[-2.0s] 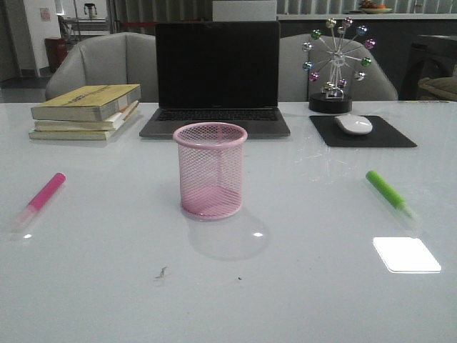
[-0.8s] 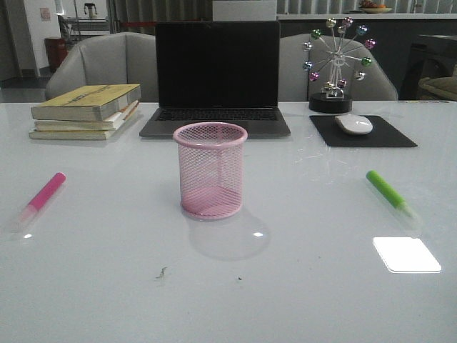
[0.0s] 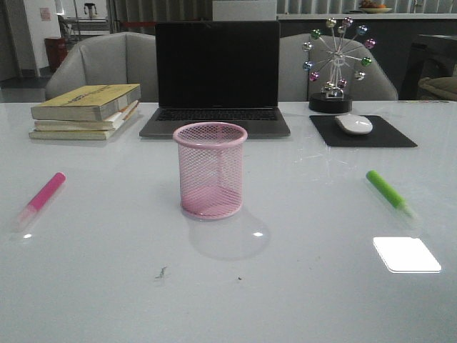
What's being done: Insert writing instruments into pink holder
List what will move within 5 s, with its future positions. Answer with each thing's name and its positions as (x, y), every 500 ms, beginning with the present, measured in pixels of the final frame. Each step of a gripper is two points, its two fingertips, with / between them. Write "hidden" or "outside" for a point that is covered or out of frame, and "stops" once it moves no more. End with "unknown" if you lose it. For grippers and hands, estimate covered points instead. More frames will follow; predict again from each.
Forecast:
green highlighter pen: (393, 197) (393, 197) (393, 197) (393, 197) (393, 197) (393, 197) (393, 197) (393, 197) (398, 196) (363, 141) (284, 79)
robot's right gripper: outside outside outside (419, 110)/outside (388, 144)/(421, 143) (380, 185)/(412, 184) (376, 183)/(407, 183) (376, 200)/(407, 200) (382, 201)/(402, 201) (351, 149)/(370, 149) (268, 67)/(286, 68)

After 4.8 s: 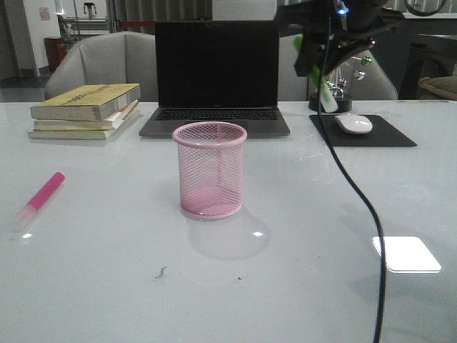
green highlighter pen: (315, 74) (232, 86) (199, 93) (205, 133) (208, 158) stops
robot's left gripper: outside outside outside outside outside outside outside outside outside/(11, 45) (13, 138)/(49, 134) (24, 175)/(58, 172)
robot's right gripper: (303, 75)/(321, 75) (215, 72)/(234, 72) (189, 97)/(208, 96) (186, 108)/(215, 106) (203, 23)/(240, 23) outside outside outside stops

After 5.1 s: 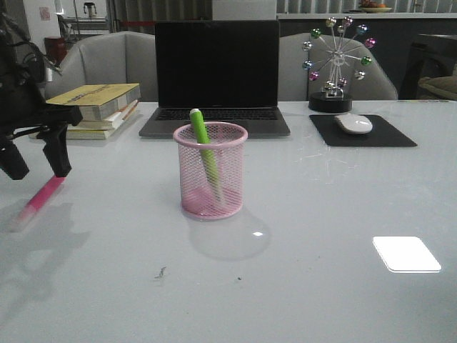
pink highlighter pen: (39, 202) (37, 201) (35, 201) (63, 168) (136, 85) (195, 24) (206, 42) (209, 72) (206, 112) (212, 144) (216, 161)
robot's left gripper: (28, 177)/(62, 174) (44, 196)/(73, 194) (41, 206)/(56, 205) (62, 188)/(76, 188) (134, 45)/(147, 44) outside outside (207, 48)/(222, 45) (204, 85)/(219, 83) (199, 94)/(231, 89) outside

